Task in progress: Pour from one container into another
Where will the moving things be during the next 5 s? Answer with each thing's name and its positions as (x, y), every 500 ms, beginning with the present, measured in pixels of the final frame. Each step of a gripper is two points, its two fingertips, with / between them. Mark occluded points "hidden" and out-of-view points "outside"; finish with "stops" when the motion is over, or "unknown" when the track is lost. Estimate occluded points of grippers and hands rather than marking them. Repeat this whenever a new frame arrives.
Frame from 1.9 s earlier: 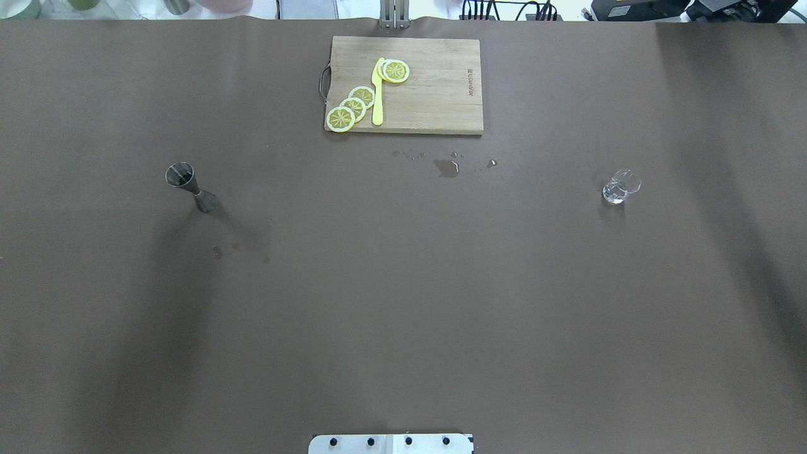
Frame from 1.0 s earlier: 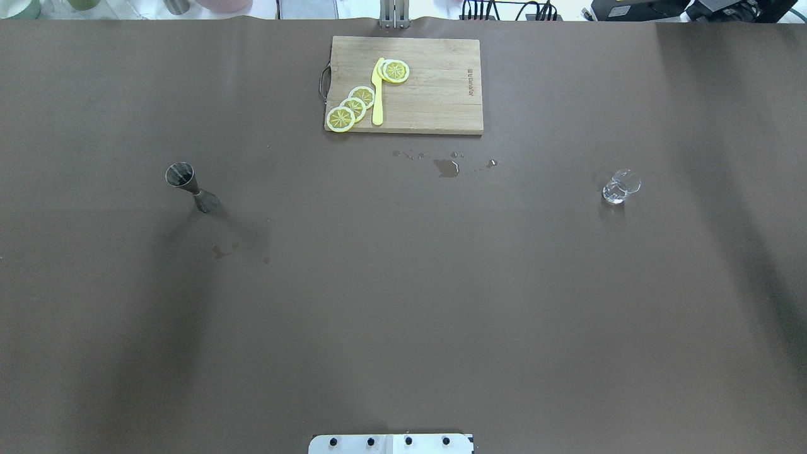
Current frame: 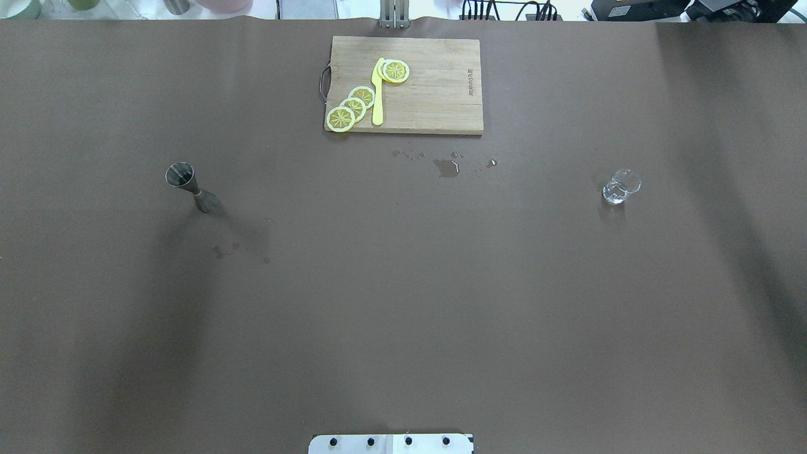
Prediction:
robot's left gripper: outside outside outside outside outside outside/(46, 115) (40, 131)/(96, 130) (66, 156)/(123, 156) (78, 178)/(135, 180) (88, 201)/(146, 203) (120, 217)/(175, 219)
robot's right gripper: outside outside outside outside (796, 146)/outside (781, 147)/(805, 113) (783, 150)/(796, 110) (783, 156)/(787, 113) (758, 150)/(762, 110) (717, 152)/(728, 116) (680, 167)/(693, 134)

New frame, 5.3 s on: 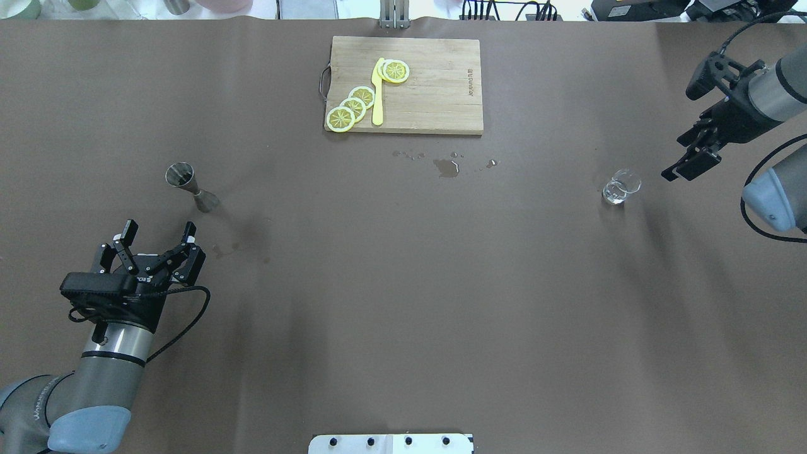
robot's left gripper: (136, 220)/(190, 222) (153, 229)/(205, 232) (161, 232)/(211, 236) (160, 230)/(209, 234) (161, 227)/(210, 230) (166, 218)/(215, 221) (171, 210)/(218, 212) (173, 197)/(220, 198) (173, 185)/(219, 185) (177, 182)/(220, 182) (181, 183)/(221, 183)
robot's right gripper: (665, 175)/(680, 143) (642, 197)/(658, 164) (642, 207)/(656, 172) (638, 205)/(651, 170) (626, 193)/(640, 158) (623, 191)/(637, 157) (623, 193)/(636, 158) (618, 198)/(631, 164) (612, 201)/(623, 169) (610, 199)/(618, 177) (610, 200)/(616, 180)

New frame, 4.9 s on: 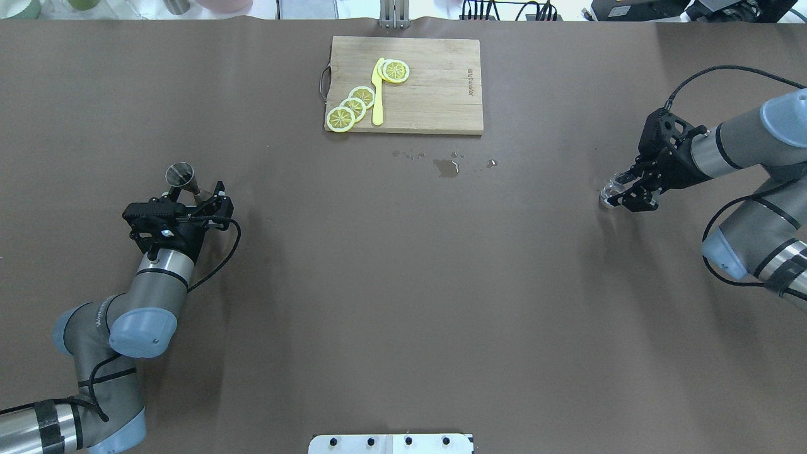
metal jigger: (192, 187) (192, 187) (192, 187) (192, 186) (193, 183) (195, 181) (221, 171) (256, 159) (294, 145) (342, 128) (382, 115)
small clear glass cup: (618, 190) (619, 186) (619, 173) (609, 157) (589, 141) (588, 136) (591, 133) (595, 131) (593, 128) (573, 123) (563, 119)
robot's left gripper: (180, 183)/(221, 183) (183, 183)/(220, 183) (186, 183)/(218, 183) (187, 183)/(216, 183) (195, 181)/(209, 181) (198, 181)/(209, 180) (216, 174)/(227, 174) (250, 162)/(261, 163) (296, 148)/(307, 149) (341, 133)/(352, 134) (378, 118)/(389, 120)
robot's right gripper: (610, 200)/(616, 180) (610, 197)/(617, 178) (611, 185)/(618, 165) (598, 165)/(607, 145) (576, 152)/(582, 130) (580, 147)/(588, 126) (581, 152)/(589, 131) (585, 150)/(593, 130) (587, 141)/(595, 120) (565, 137)/(574, 115) (552, 133)/(561, 109)

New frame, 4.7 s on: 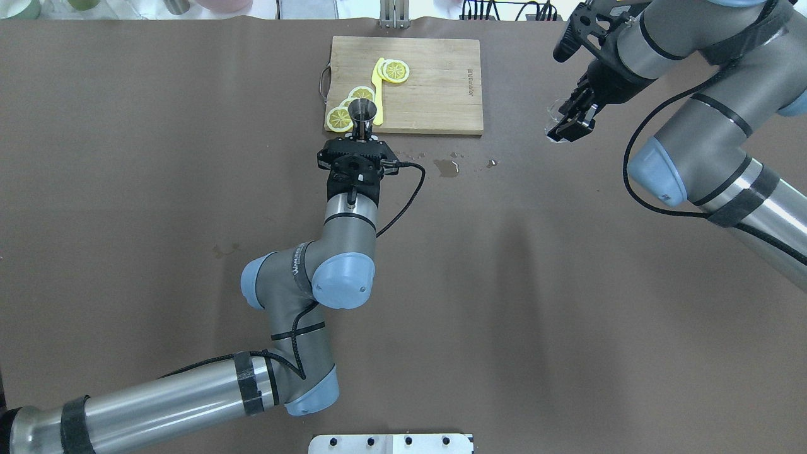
metal jigger: (363, 120) (398, 111) (432, 102) (445, 100) (445, 100) (445, 100) (445, 100) (445, 100) (445, 100) (445, 100) hidden
small clear glass cup: (564, 121) (562, 118) (561, 114) (574, 101) (561, 80) (531, 50) (516, 34) hidden hidden hidden hidden
robot's left gripper: (359, 126)/(370, 127) (390, 115)/(402, 116) (421, 108)/(432, 110) (429, 107)/(440, 109) stops
robot's right gripper: (553, 134)/(562, 112) (555, 134)/(563, 108) (552, 130)/(560, 102) (569, 123)/(574, 93) (557, 100)/(562, 71) (528, 72)/(533, 44) (513, 56)/(519, 29) (499, 68)/(504, 41) (490, 80)/(494, 53) (486, 89)/(490, 62) (491, 89)/(495, 62)

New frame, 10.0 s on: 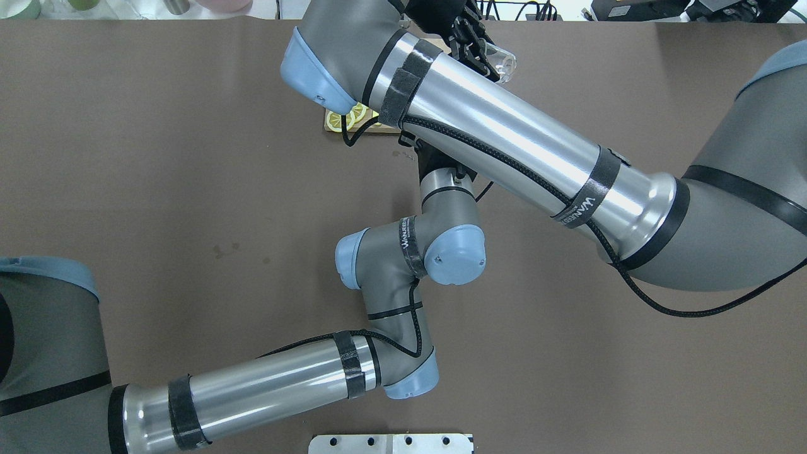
metal jigger: hidden hidden hidden hidden hidden hidden hidden (450, 97) (443, 96) (405, 105) (373, 108)
small clear glass cup: (493, 62) (493, 60) (492, 59) (489, 60) (487, 61) (504, 45) hidden hidden (628, 72) (657, 91) (675, 111)
robot's left gripper: (431, 107)/(441, 110) (431, 107)/(441, 110) (430, 108)/(441, 110) (430, 108)/(441, 110) (432, 107)/(443, 109) (434, 106)/(445, 109) (434, 106)/(445, 109) (435, 106)/(446, 108) (431, 105)/(442, 107) (398, 114)/(409, 116) (367, 118)/(378, 121)
robot's right gripper: (496, 79)/(493, 54) (498, 78)/(495, 53) (497, 75)/(494, 50) (493, 76)/(490, 51) (490, 77)/(487, 53) (506, 64)/(503, 39) (534, 44)/(533, 18) (579, 58)/(579, 33) (622, 87)/(622, 63) (653, 109)/(652, 85) (677, 128)/(676, 104)

